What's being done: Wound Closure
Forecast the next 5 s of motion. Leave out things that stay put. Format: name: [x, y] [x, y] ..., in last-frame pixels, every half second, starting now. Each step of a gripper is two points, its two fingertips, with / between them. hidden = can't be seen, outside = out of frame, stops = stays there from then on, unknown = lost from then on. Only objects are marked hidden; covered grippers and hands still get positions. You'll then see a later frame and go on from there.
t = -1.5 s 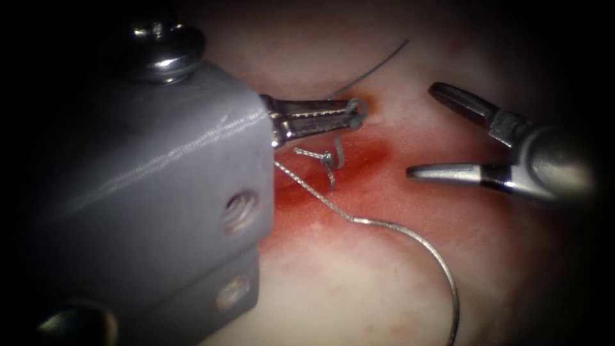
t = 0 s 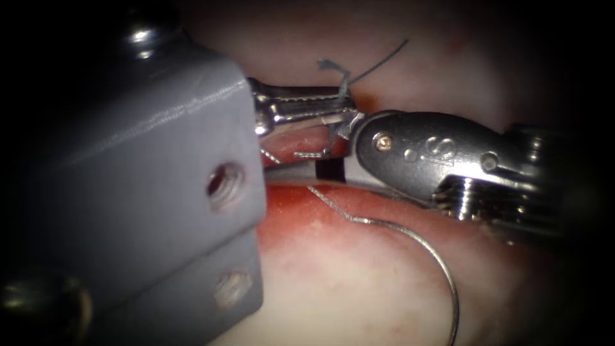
curved suture needle: [432, 269] [404, 281] [400, 285] stops
long braided suture thread: [258, 135] [261, 115] [250, 119] [235, 130] [231, 125] [227, 121] stops
left gripper: [351, 94]/[353, 108] [356, 98]/[358, 112] [307, 71]/[310, 84] [245, 36]/[248, 48] [202, 42]/[203, 54] [159, 49]/[159, 60] [171, 47]/[171, 59] [197, 44]/[197, 55] [199, 52]/[199, 63] [195, 49]/[195, 61] [176, 31]/[176, 43]
right gripper: [281, 102]/[258, 175] [279, 110]/[259, 151] [306, 101]/[284, 157] [339, 87]/[314, 171] [326, 78]/[295, 159] [313, 68]/[275, 147] [283, 68]/[245, 145] [248, 71]/[212, 144] [205, 112]/[204, 127] [244, 67]/[216, 148] [260, 69]/[231, 149]

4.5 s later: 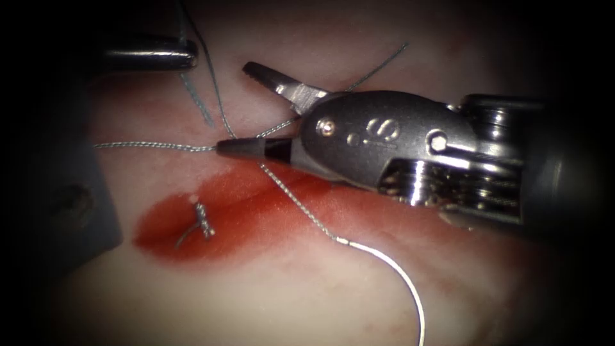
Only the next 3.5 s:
short braided suture strand: [248, 140] [248, 140] [248, 140] [248, 140] [250, 138] [253, 134] [255, 130] [257, 131]
left gripper: [195, 49]/[195, 61] [176, 31]/[176, 43] outside outside outside outside [158, 118]/[154, 123] [176, 142]/[172, 148]
right gripper: [244, 67]/[216, 148] [260, 69]/[231, 149] [367, 63]/[336, 150] [463, 51]/[429, 130] [465, 52]/[429, 129] [445, 57]/[408, 135] [425, 62]/[387, 140] [396, 71]/[359, 153]

